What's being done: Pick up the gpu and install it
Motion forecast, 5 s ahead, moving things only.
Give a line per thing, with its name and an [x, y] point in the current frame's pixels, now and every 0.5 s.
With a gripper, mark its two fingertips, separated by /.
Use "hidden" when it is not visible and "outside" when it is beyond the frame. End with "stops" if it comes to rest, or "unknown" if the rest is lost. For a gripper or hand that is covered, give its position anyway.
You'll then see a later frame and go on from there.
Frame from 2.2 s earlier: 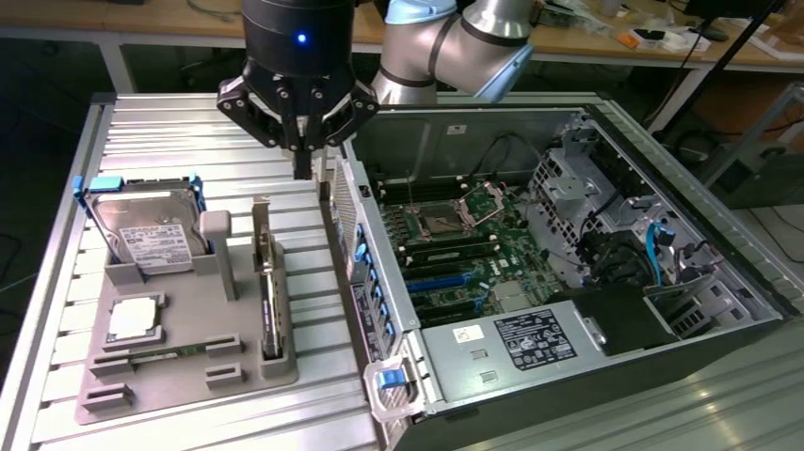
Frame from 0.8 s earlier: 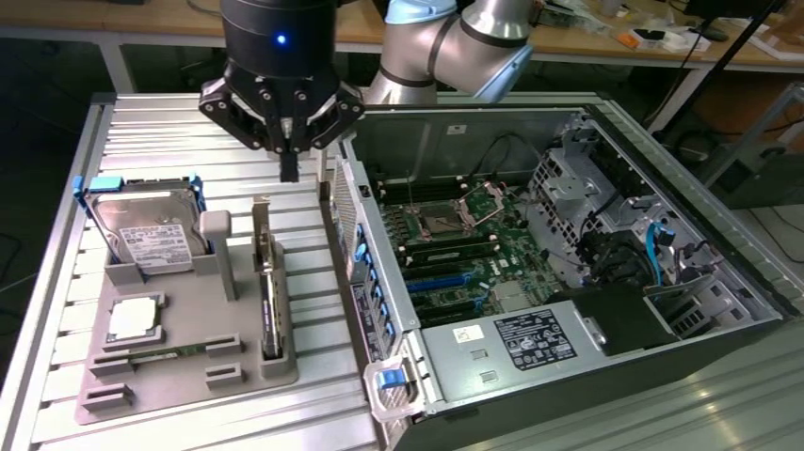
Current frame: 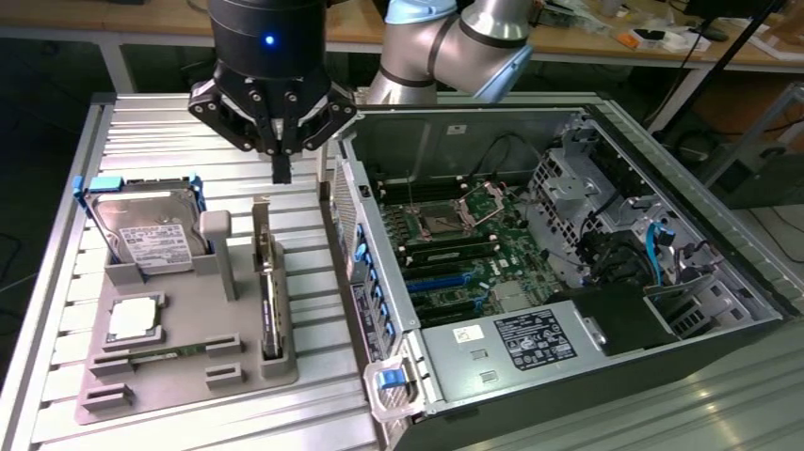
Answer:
gripper: [284, 175]/[283, 175] [280, 176]/[279, 176] [276, 177]/[275, 177] [272, 178]/[271, 178] [268, 179]/[267, 179] [264, 180]/[263, 180] [260, 181]/[259, 181] [255, 181]/[255, 181] [252, 182]/[252, 182] stops

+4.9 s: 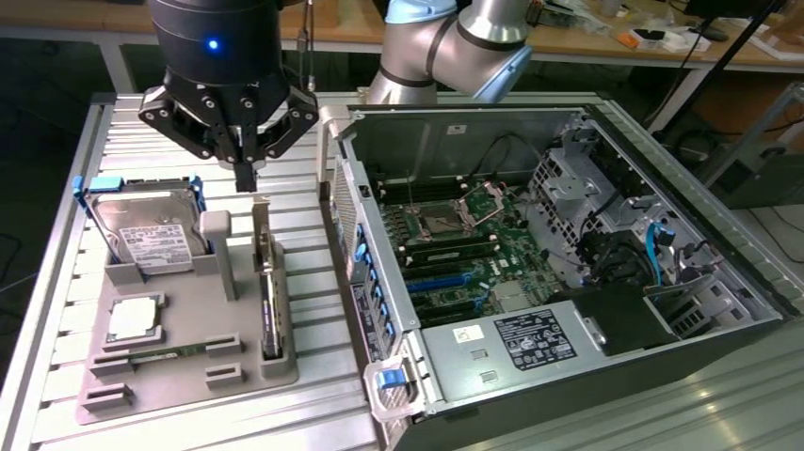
gripper: [247, 184]/[247, 184] [245, 184]/[245, 184] [243, 184]/[243, 185] [243, 185]/[242, 185] [244, 185]/[244, 185] [245, 185]/[244, 185] [245, 185]/[244, 185] [247, 185]/[242, 185] [260, 184]/[228, 185] [270, 182]/[217, 184] [273, 182]/[214, 183]

